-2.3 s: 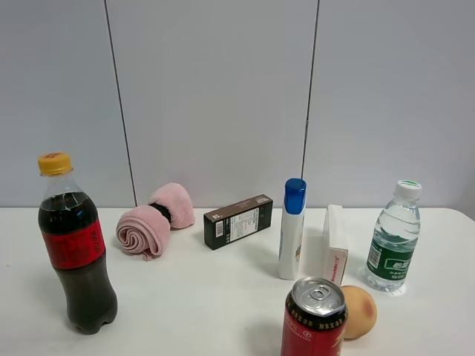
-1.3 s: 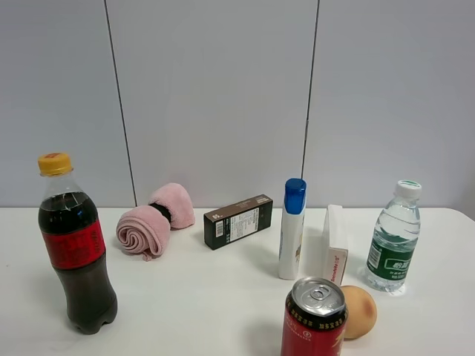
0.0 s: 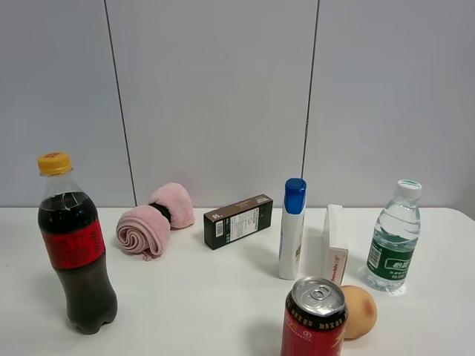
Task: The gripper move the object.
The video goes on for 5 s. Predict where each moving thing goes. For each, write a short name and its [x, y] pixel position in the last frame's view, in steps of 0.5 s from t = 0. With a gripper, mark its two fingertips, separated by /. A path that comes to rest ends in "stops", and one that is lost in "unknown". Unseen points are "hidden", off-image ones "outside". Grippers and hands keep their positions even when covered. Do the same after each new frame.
black robot gripper: outside outside [344, 122]/[474, 130] [332, 169]/[443, 201] [321, 217]/[410, 273] [326, 232]/[417, 288] [332, 247]/[424, 304] [331, 265]/[417, 321] [327, 281]/[405, 338] [326, 283]/[403, 341] [325, 284]/[402, 342]

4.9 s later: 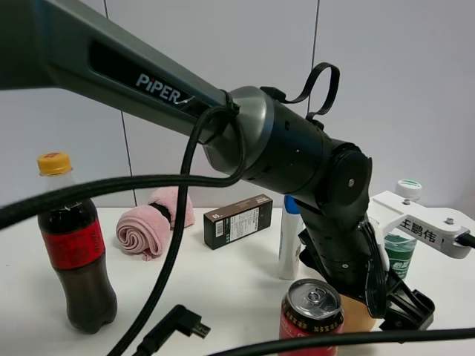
tan potato with brown spots: [352, 312] [352, 312] [352, 312] [352, 312] [352, 312] [352, 312] [352, 312] [352, 312] [352, 312] [356, 315] [379, 258]
black robot gripper: [325, 284]/[402, 342] [325, 284]/[402, 342] [325, 284]/[402, 341] [322, 281]/[396, 337] [322, 270]/[392, 321] [322, 275]/[400, 323] [319, 282]/[401, 326] [317, 287]/[399, 329] [316, 291]/[396, 333] [344, 300]/[366, 317] [366, 241]/[386, 256]

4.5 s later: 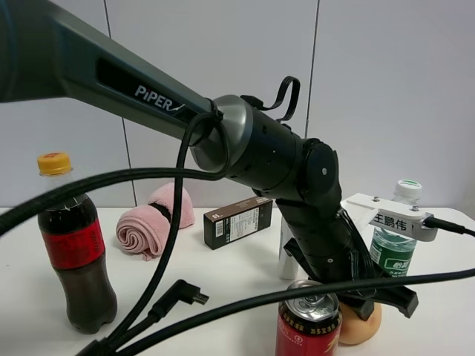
tan potato with brown spots: [355, 317] [378, 260] [357, 201] [269, 140] [200, 204] [192, 255] [191, 273] [194, 279] stops
black robot gripper: [343, 303]/[365, 320] [365, 244]/[385, 258] [345, 184]/[362, 196] [262, 123]/[276, 134] [194, 190]/[205, 200] [185, 240]/[195, 250] [183, 258]/[196, 268] [183, 262]/[208, 275] [166, 221]/[223, 239] [124, 79]/[177, 92] [0, 41]/[9, 49]

